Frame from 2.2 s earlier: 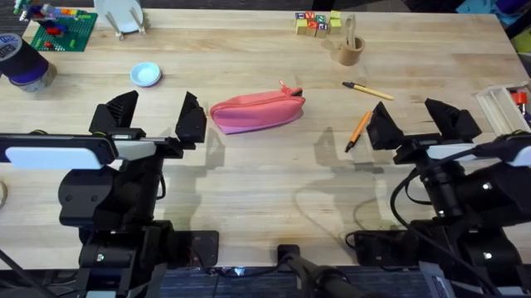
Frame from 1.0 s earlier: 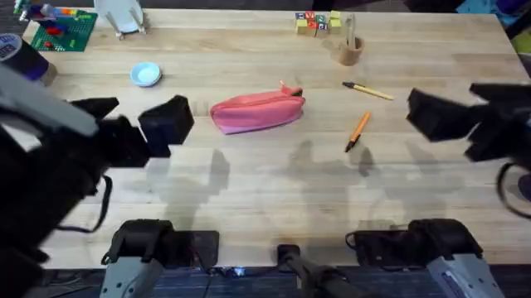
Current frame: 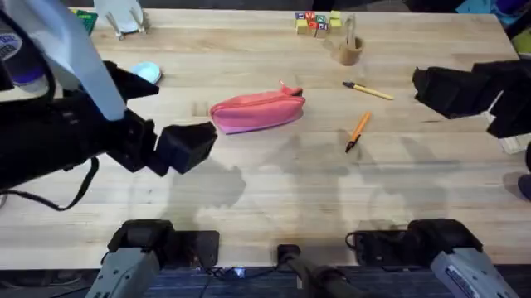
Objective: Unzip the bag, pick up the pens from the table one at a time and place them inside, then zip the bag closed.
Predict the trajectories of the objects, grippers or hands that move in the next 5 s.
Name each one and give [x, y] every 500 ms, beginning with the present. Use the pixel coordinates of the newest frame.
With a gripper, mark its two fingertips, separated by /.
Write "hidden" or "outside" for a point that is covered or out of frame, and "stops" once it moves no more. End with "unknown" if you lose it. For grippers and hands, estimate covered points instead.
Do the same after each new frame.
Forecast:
robot's left gripper: [160, 89]/[207, 121] [163, 80]/[202, 129] [167, 78]/[200, 130] [194, 89]/[209, 133] [208, 94]/[217, 129] [222, 94]/[228, 117] [226, 105]/[226, 105] stops
robot's right gripper: [421, 69]/[477, 63] [421, 69]/[477, 63] [421, 69]/[477, 63] [421, 69]/[477, 63] [421, 69]/[477, 63] [421, 69]/[477, 63] [414, 70]/[467, 64] [357, 84]/[390, 77] [309, 51]/[340, 46] [291, 36]/[322, 34] [290, 35]/[322, 36]

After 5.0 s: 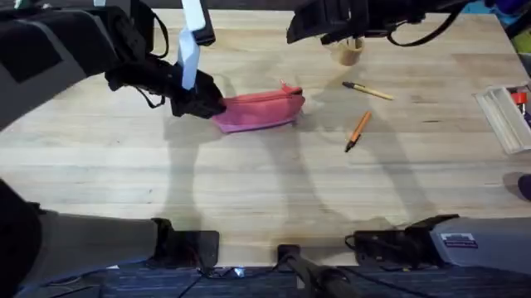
robot's right gripper: [290, 35]/[322, 36] [285, 51]/[314, 53] [280, 66]/[307, 69] [271, 72]/[298, 74] [269, 79]/[295, 80] [273, 84]/[289, 85] [281, 85]/[281, 85] [280, 80]/[280, 80] [274, 74]/[274, 74] [248, 88]/[248, 88] [221, 89]/[221, 89]

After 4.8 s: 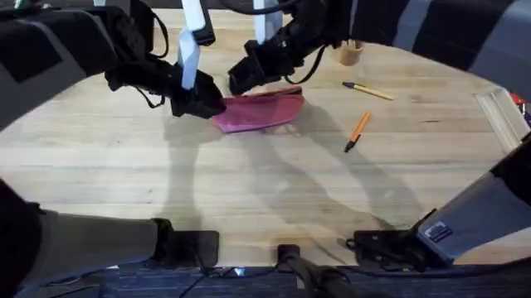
robot's left gripper: [226, 104]/[226, 104] [224, 104]/[224, 104] [225, 104]/[225, 104] [225, 104]/[225, 104] [222, 87]/[230, 120] [215, 62]/[226, 101] [202, 77]/[220, 120] [199, 82]/[218, 127] stops
robot's right gripper: [232, 89]/[232, 89] [211, 95]/[211, 95] [217, 96]/[224, 95] [251, 87]/[283, 72] [264, 79]/[295, 53] [272, 80]/[294, 42] [278, 82]/[287, 34] [277, 50]/[277, 48] [272, 80]/[272, 80] [268, 94]/[268, 94] [260, 107]/[260, 107]

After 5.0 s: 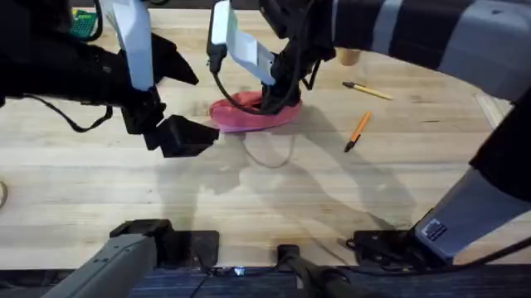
robot's right gripper: [260, 107]/[260, 107] [256, 116]/[256, 96] [256, 124]/[255, 90] [253, 113]/[254, 75] [277, 105]/[285, 58] [316, 69]/[346, 24] [371, 59]/[417, 38] [409, 52]/[451, 74] [407, 60]/[446, 87] [377, 113]/[412, 135] [365, 115]/[397, 135]

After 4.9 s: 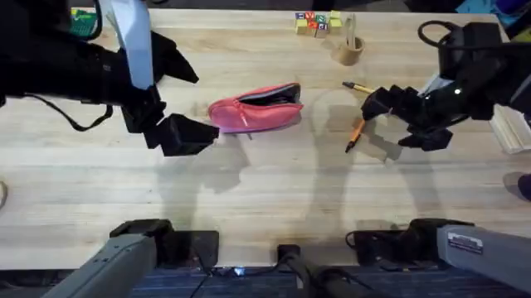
orange pen with black tip: [358, 131] [358, 131] [362, 133] [366, 135] [362, 127] [344, 108] [321, 93] [299, 78] [288, 81] [285, 96] [280, 99]
robot's right gripper: [369, 118]/[401, 139] [353, 118]/[383, 137] [365, 126]/[381, 136] [374, 130]/[374, 130] [371, 129]/[371, 129] [354, 90]/[354, 90] [316, 62]/[316, 62] [309, 56]/[309, 56] [291, 73]/[291, 73] [295, 88]/[295, 89] [298, 92]/[298, 92]

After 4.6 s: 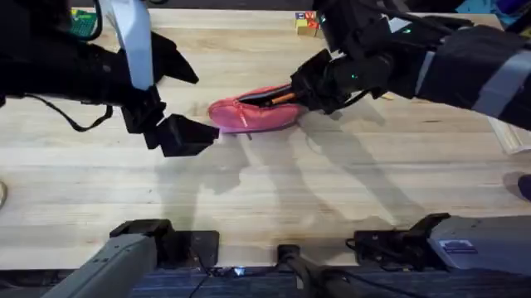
orange pen with black tip: [285, 99] [279, 99] [273, 100] [264, 100] stops
robot's right gripper: [297, 94]/[297, 94] [298, 92]/[298, 92] [285, 98]/[285, 98] [268, 100]/[268, 100] [253, 71]/[269, 107] [260, 49]/[285, 85] [298, 66]/[337, 76] [353, 73]/[394, 62] [374, 78]/[410, 48] [367, 85]/[395, 53] [367, 93]/[392, 66]

